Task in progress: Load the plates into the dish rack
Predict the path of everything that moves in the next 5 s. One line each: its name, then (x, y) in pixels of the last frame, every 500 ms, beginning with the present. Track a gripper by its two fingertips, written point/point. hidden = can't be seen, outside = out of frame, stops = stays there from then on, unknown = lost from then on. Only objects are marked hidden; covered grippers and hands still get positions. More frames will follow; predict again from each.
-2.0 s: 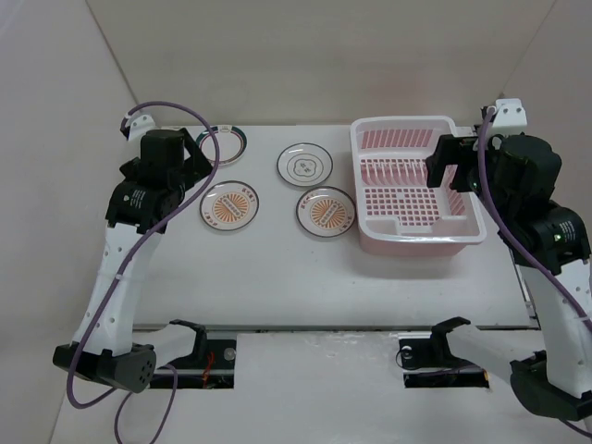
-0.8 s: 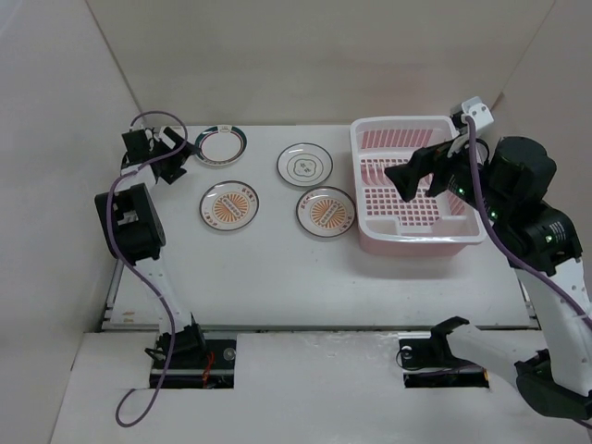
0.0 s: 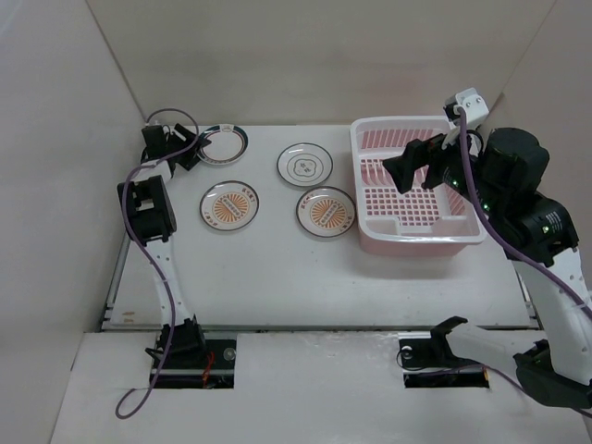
green-rimmed plate: (223, 144) (224, 143) (225, 140) (239, 134) (239, 152) (242, 157) (246, 161) (260, 159) (360, 118) (374, 137) (369, 153)
robot's left gripper: (201, 156)/(208, 143) (204, 154)/(204, 153) (204, 156)/(205, 154) (207, 130)/(207, 129) (217, 165)/(218, 163) (223, 165)/(224, 163) (220, 164)/(221, 162) (224, 149)/(240, 119) (218, 149)/(239, 125) (216, 150)/(239, 130) (215, 153)/(239, 133)
robot's right gripper: (384, 159)/(420, 142) (386, 157)/(422, 141) (351, 159)/(385, 142) (294, 172)/(317, 143) (271, 176)/(285, 143) (261, 193)/(269, 160) (264, 181)/(265, 177) (278, 178)/(278, 176) (386, 120)/(388, 119) (374, 156)/(376, 156) (371, 161)/(372, 161)

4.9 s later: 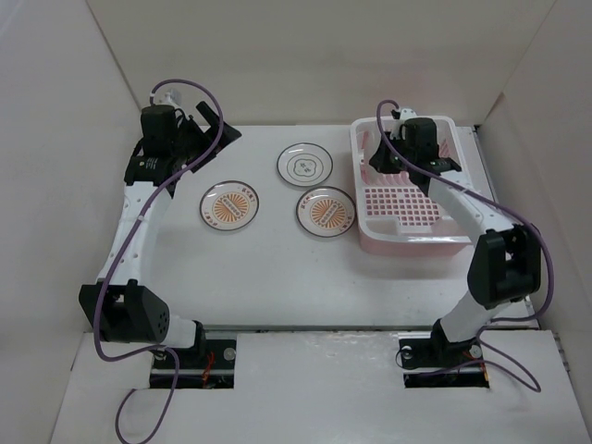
orange sunburst plate: (229, 205) (229, 205) (229, 205) (229, 205) (229, 205) (229, 205) (229, 205) (229, 205) (230, 196) (229, 184) (232, 177)
robot's left gripper: (215, 153)/(239, 133) (215, 154)/(239, 134) (214, 155)/(239, 135) (198, 182)/(220, 159) (190, 206)/(210, 181) (199, 251)/(213, 225) (205, 232)/(213, 211) (206, 222)/(210, 210) (209, 214)/(210, 212) (199, 185)/(200, 183) (212, 190)/(213, 188)
robot's right gripper: (371, 161)/(372, 161) (368, 166)/(369, 166) (363, 162)/(376, 161) (362, 153)/(388, 153) (368, 133)/(395, 132) (349, 133)/(370, 124) (348, 132)/(368, 121) (350, 123)/(371, 111) (346, 112)/(370, 97) (298, 168)/(320, 142) (259, 209)/(266, 179)

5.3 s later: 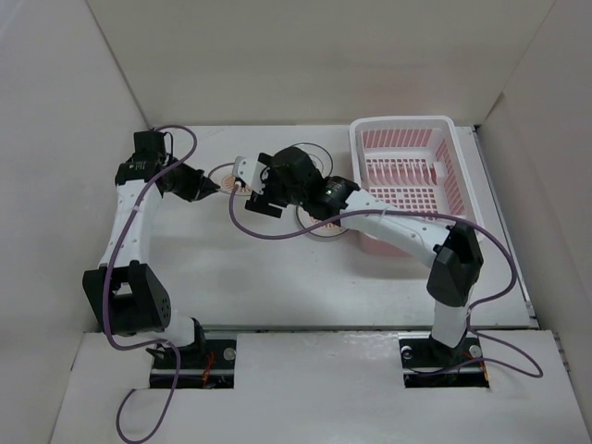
orange sunburst plate: (240, 179) (244, 177) (248, 173) (297, 127) (386, 115) (384, 138) (381, 152) (380, 156) stops
robot's left gripper: (217, 188)/(218, 187) (221, 185)/(222, 184) (221, 172)/(224, 164) (200, 161)/(220, 137) (208, 179)/(233, 160) (209, 179)/(235, 161) (210, 181)/(236, 163) (211, 183)/(237, 164) (218, 181)/(242, 163) (256, 194)/(273, 177) (278, 174)/(291, 158)
robot's right gripper: (260, 202)/(267, 173) (261, 200)/(266, 182) (257, 195)/(258, 194) (305, 150)/(305, 149) (387, 130)/(387, 130) (382, 153)/(383, 153) (381, 155)/(381, 155) (379, 156)/(385, 155) (379, 146)/(408, 145) (386, 120)/(417, 118) (385, 126)/(417, 120)

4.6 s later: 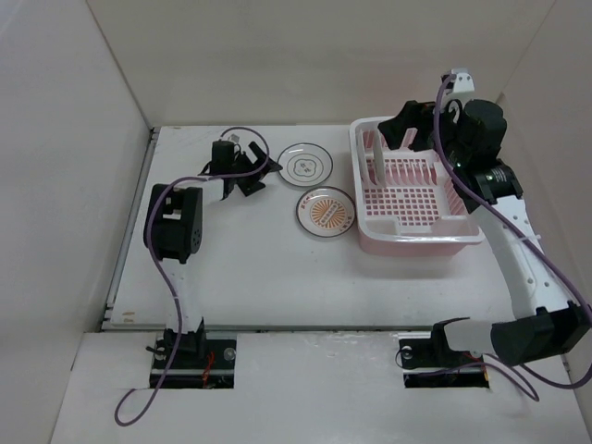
white plate with thin dark rings: (304, 165) (304, 165) (306, 164) (285, 158) (268, 169) (260, 176) (264, 162) (329, 129) (420, 121) (404, 151) (398, 154)
robot's left gripper: (264, 184)/(281, 167) (280, 173)/(292, 158) (284, 171)/(285, 170) (263, 172)/(264, 171) (244, 171)/(245, 169) (240, 179)/(241, 178) (233, 174)/(238, 166) (218, 163)/(237, 137) (219, 190)/(242, 169) (228, 192)/(253, 174) (228, 191)/(253, 174)
robot's right gripper: (381, 123)/(412, 119) (385, 128)/(416, 122) (377, 130)/(408, 123) (315, 175)/(341, 155) (286, 198)/(300, 166) (279, 200)/(289, 174) (273, 194)/(274, 193) (328, 133)/(330, 132) (416, 143)/(418, 142) (401, 163)/(402, 162) (397, 165)/(398, 165)

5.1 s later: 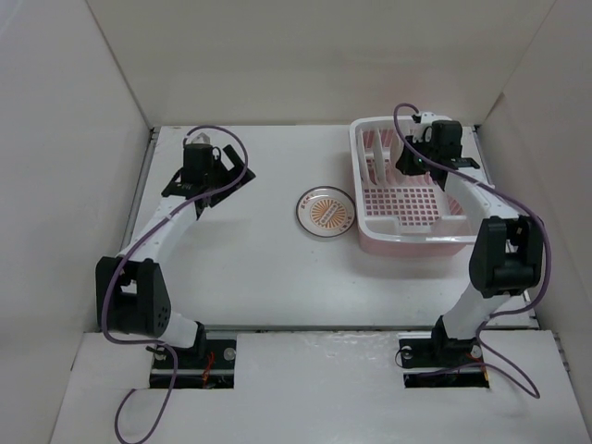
orange sunburst plate: (326, 212) (326, 212) (326, 212) (326, 212) (326, 212) (328, 210) (289, 196) (272, 186) (273, 177) (272, 172) (339, 124)
robot's left gripper: (228, 192)/(253, 175) (233, 194)/(257, 177) (269, 211)/(289, 196) (294, 206)/(308, 196) (302, 207)/(309, 202) (301, 207)/(303, 206) (257, 181)/(258, 180) (246, 184)/(247, 183) (249, 177)/(250, 175) (247, 167)/(253, 157) (223, 162)/(243, 138)
robot's right gripper: (396, 165)/(399, 165) (389, 156)/(414, 154) (412, 121)/(446, 123) (408, 117)/(440, 114) (407, 115)/(440, 111) (362, 134)/(392, 120) (314, 189)/(335, 159) (292, 210)/(303, 177) (282, 197)/(283, 193) (279, 192)/(280, 191) (340, 138)/(341, 137)

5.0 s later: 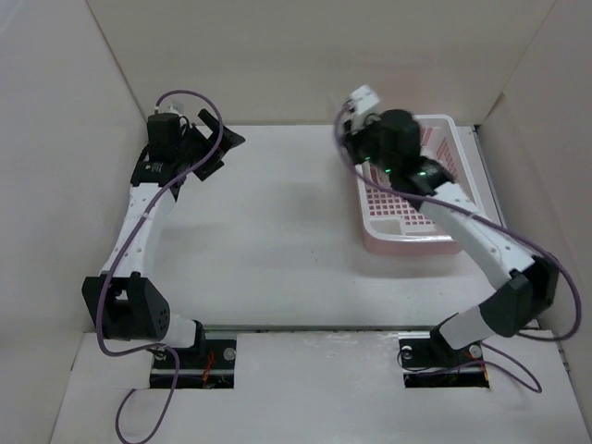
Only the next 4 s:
orange sunburst plate: (341, 122) (425, 109) (422, 142) (415, 156) stops
robot's left gripper: (223, 162)/(243, 139) (224, 178)/(246, 156) (225, 181)/(246, 161) (225, 181)/(246, 161) (225, 181)/(247, 161) (226, 183)/(248, 163) (221, 160)/(247, 143) (184, 162)/(212, 142) (172, 165)/(202, 143)
robot's right gripper: (341, 137)/(342, 137) (426, 118)/(426, 118) (423, 141)/(424, 140) (416, 160)/(417, 160) (412, 159)/(419, 159) (406, 154)/(429, 153) (429, 121)/(465, 119) (474, 164)/(520, 170) (484, 194)/(530, 202)

